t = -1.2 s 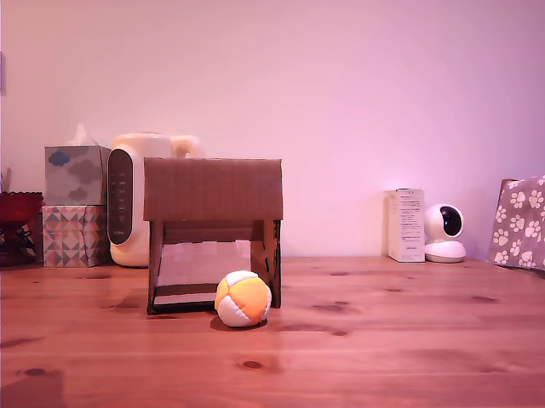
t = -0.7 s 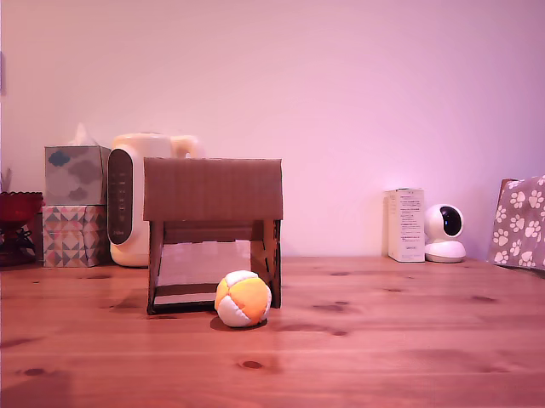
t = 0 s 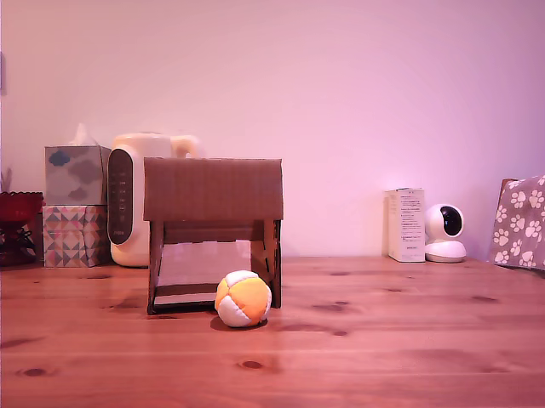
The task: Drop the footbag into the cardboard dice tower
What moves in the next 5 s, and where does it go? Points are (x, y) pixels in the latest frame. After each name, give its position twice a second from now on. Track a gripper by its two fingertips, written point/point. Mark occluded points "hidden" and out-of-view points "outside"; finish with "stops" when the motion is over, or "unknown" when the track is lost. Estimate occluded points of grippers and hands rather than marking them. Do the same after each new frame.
yellow and white footbag: (243, 299) (243, 299) (243, 299) (243, 299) (243, 299) (243, 299) (243, 299) (245, 299) (241, 191) (228, 90) (219, 81)
gripper: outside (30, 84)/(31, 84) (140, 148)/(141, 148) (201, 212)/(201, 212) (240, 237)/(241, 237) (214, 259)/(273, 252) (210, 307)/(272, 306) (244, 297)/(259, 297) (253, 186)/(259, 183) (228, 53)/(234, 49) (223, 59)/(229, 57)

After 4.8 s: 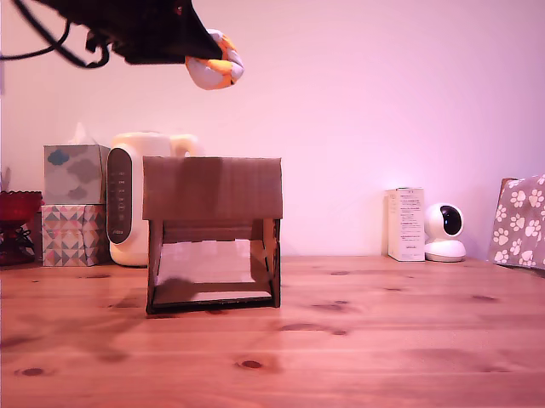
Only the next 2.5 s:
yellow and white footbag: (214, 59) (227, 113) (239, 184) (252, 256) (259, 298) (259, 298)
gripper: (215, 53)/(221, 51) (232, 113)/(237, 111) (222, 126)/(240, 122) (217, 91)/(229, 85) (194, 105)/(195, 104) (158, 108)/(159, 108)

